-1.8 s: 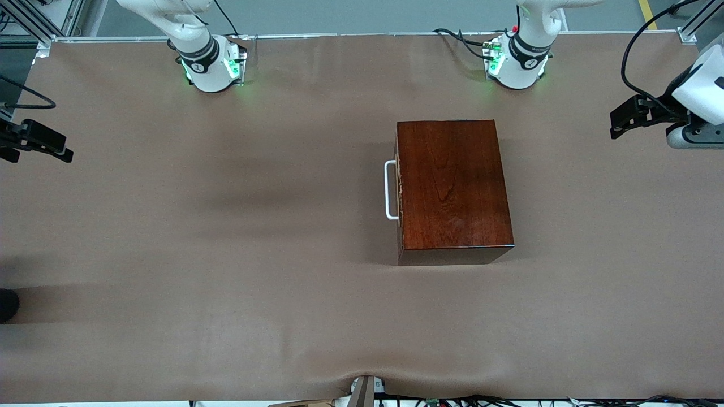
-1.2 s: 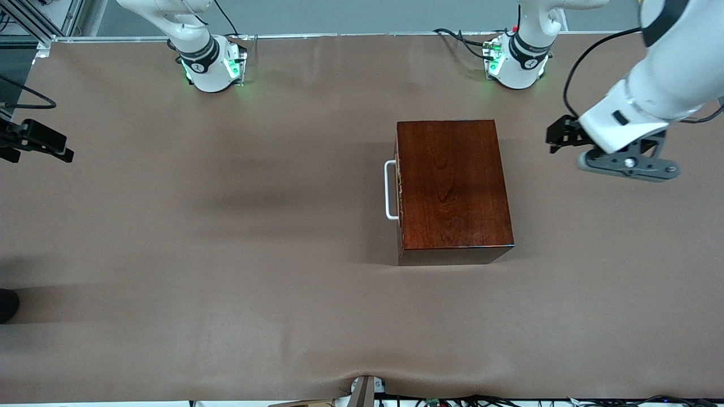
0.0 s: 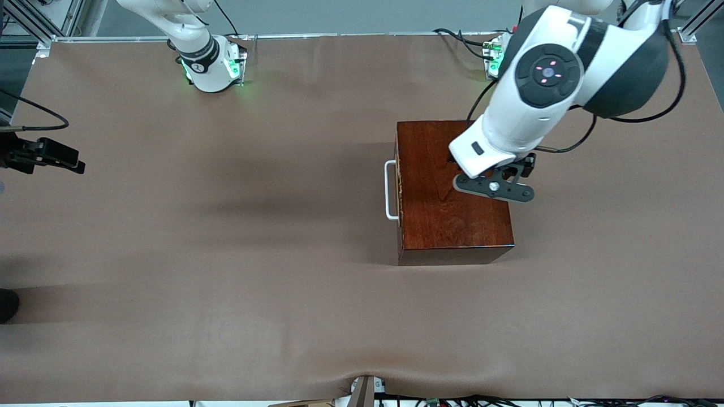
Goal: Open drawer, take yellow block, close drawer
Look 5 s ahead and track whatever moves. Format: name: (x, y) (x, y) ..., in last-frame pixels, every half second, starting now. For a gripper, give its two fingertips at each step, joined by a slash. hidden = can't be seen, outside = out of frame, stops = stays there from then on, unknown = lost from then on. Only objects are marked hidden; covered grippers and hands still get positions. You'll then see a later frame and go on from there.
robot's left gripper: (461, 167)/(503, 176) (435, 172)/(476, 179) (413, 178)/(452, 184) (394, 179)/(431, 182) (370, 179)/(405, 179) (353, 185)/(386, 181) (354, 189)/(385, 182) (357, 192)/(387, 184) (357, 191)/(387, 185) (355, 193)/(386, 187) (350, 196)/(381, 190)

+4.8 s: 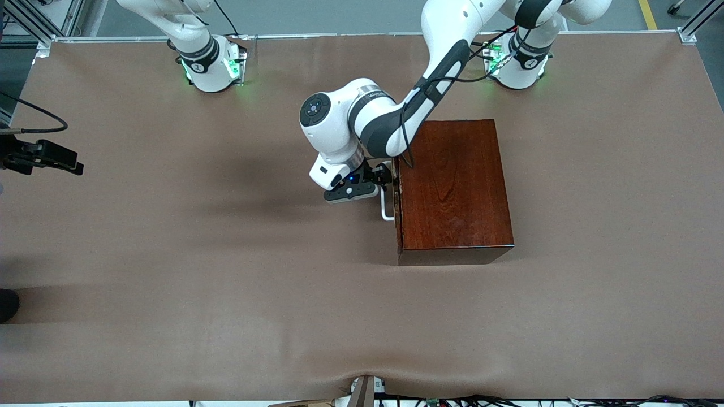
wooden drawer with white handle: (438, 192) (431, 192) (424, 192) (417, 192) (406, 192) (386, 192) stops
yellow block: hidden hidden (406, 196) (400, 196) (390, 195) (368, 194) (362, 194) hidden (362, 194) stops
robot's left gripper: (352, 195)/(382, 189) (345, 196)/(376, 192) (338, 196)/(369, 192) (329, 196)/(361, 193) (324, 196)/(356, 193) (299, 192)/(331, 191) (290, 193)/(323, 193) (327, 211)/(365, 204) (436, 214)/(480, 202) (524, 215)/(573, 209) (572, 185)/(622, 181)
robot's right gripper: (33, 170)/(80, 170) (32, 170)/(79, 170) (33, 169)/(80, 170) (34, 169)/(81, 170) (33, 169)/(79, 170) (33, 169)/(79, 170) (31, 169)/(77, 170) (64, 167)/(107, 173) (150, 165)/(187, 182) (219, 173)/(250, 196) (295, 179)/(317, 207)

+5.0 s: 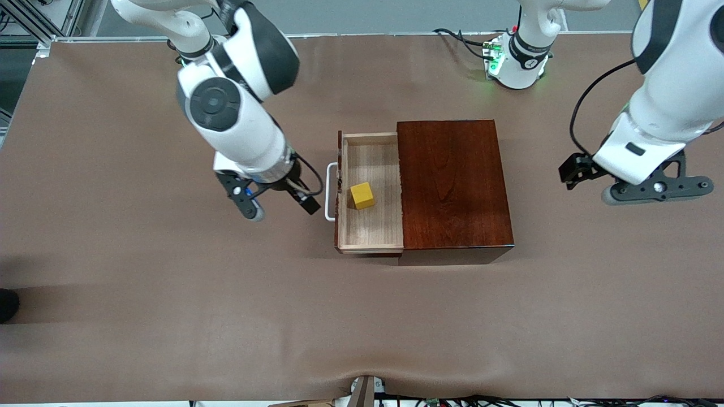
yellow block: (362, 194) (362, 194) (362, 194) (362, 194) (365, 195) (371, 194) (360, 191) (328, 197) (289, 207) (236, 214) (189, 215)
robot's left gripper: (570, 186)/(620, 182) (599, 164)/(648, 160) (601, 151)/(649, 149) (601, 148)/(650, 147) (600, 148)/(648, 147) (599, 148)/(648, 147) (599, 148)/(648, 147) (598, 148)/(647, 147) (586, 153)/(633, 152) (553, 166)/(599, 168) (477, 187)/(520, 187)
robot's right gripper: (292, 178)/(314, 207) (342, 183)/(357, 213) (354, 180)/(366, 210) (357, 181)/(368, 207) (360, 186)/(367, 203) (370, 184)/(376, 202) (359, 178)/(366, 197) (325, 186)/(333, 206) (279, 199)/(291, 218) (219, 207)/(236, 221) (172, 206)/(191, 216)

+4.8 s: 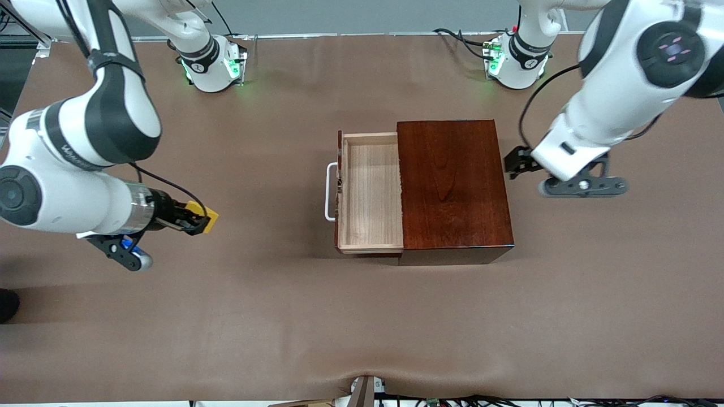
wooden drawer with white handle: (382, 192) (382, 192) (382, 192) (382, 192) (382, 192) (382, 192) (382, 192) (382, 192) (382, 192) (387, 192) (398, 192)
yellow block: (203, 218) (175, 211) (164, 202) stops
robot's left gripper: (515, 175)/(560, 175) (436, 197)/(477, 193) (366, 205)/(403, 196) (313, 205)/(347, 194) (291, 199)/(321, 185) (287, 194)/(312, 178) (288, 193)/(310, 175) (291, 193)/(311, 174) (299, 197)/(320, 178) (304, 200)/(324, 181) (317, 202)/(337, 181)
robot's right gripper: (189, 209)/(207, 221) (160, 206)/(179, 212) (150, 199)/(169, 202) (153, 200)/(171, 202) (154, 201)/(171, 202) (153, 201)/(170, 202) (155, 201)/(173, 202) (142, 201)/(171, 203) (104, 199)/(137, 202) (74, 198)/(112, 199) (52, 200)/(95, 201)

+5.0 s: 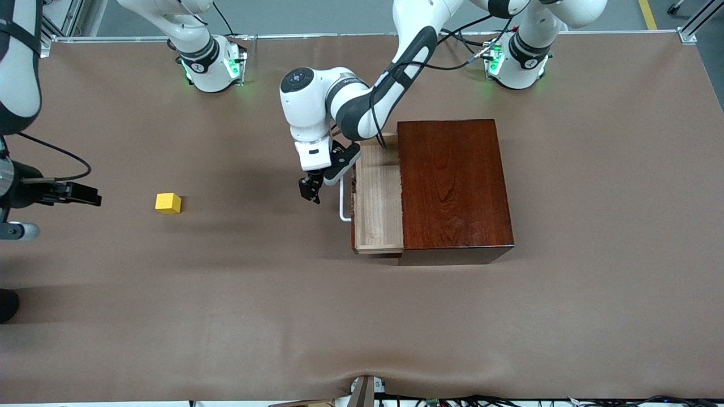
wooden drawer with white handle: (397, 192) (411, 192) (424, 192) (434, 192) (440, 192) stops
robot's left gripper: (316, 202)/(336, 181) (332, 203)/(351, 180) (349, 205)/(365, 180) (365, 205)/(379, 179) (371, 205)/(384, 177) (372, 204)/(385, 177) (354, 204)/(369, 177) (386, 215)/(404, 184) (459, 207)/(487, 176) (531, 192)/(568, 169) (577, 170)/(619, 153)
robot's right gripper: (53, 200)/(97, 201) (8, 171)/(60, 172) outside/(52, 130) (18, 119)/(68, 119) (17, 118)/(67, 119) (15, 119)/(65, 120) (14, 119)/(64, 121) (15, 121)/(65, 122) (19, 122)/(68, 122) stops

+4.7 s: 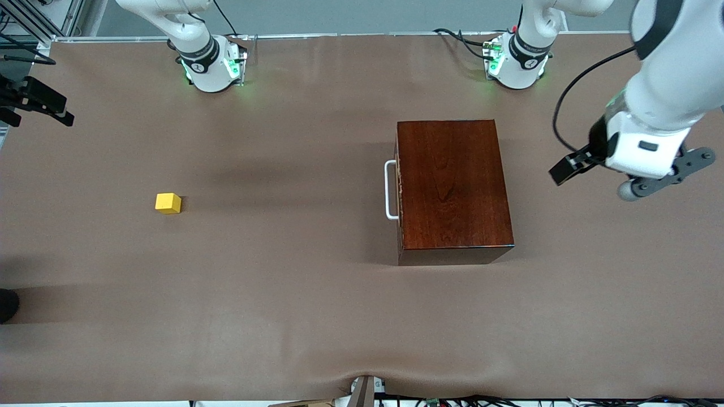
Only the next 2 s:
robot's left gripper: (557, 182)/(597, 162) (593, 165)/(636, 152) (612, 151)/(658, 145) (611, 136)/(659, 134) (611, 127)/(661, 125)

